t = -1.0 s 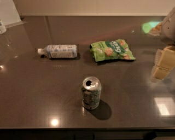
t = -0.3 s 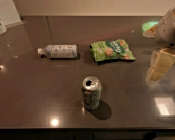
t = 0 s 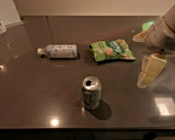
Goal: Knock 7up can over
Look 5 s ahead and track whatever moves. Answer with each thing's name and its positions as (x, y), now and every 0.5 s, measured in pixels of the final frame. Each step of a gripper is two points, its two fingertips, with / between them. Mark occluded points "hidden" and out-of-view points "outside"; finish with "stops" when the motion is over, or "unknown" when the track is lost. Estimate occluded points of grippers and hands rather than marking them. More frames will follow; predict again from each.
green and silver 7up can: (91, 93) (91, 93) (91, 93) (91, 93) (91, 93) (91, 91) (91, 86) (92, 80) (94, 73) (96, 72) (97, 72)
robot gripper with yellow fingers: (133, 39)/(140, 86) (115, 48)/(125, 95) (99, 58)/(113, 104) (93, 63)/(108, 107) (87, 68)/(102, 109) (83, 70)/(97, 108) (83, 68)/(93, 98) (83, 66)/(89, 88) (86, 61)/(90, 81) (86, 61)/(92, 81) (86, 62)/(93, 81)

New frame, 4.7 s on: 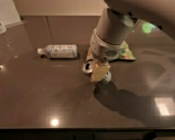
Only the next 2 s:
green and silver 7up can: (97, 72) (97, 72) (96, 73) (94, 74) (91, 77)
robot gripper with yellow fingers: (86, 61)/(93, 81) (86, 62)/(93, 82) (85, 64)/(93, 82) (85, 67)/(93, 85) (88, 72)/(95, 90)

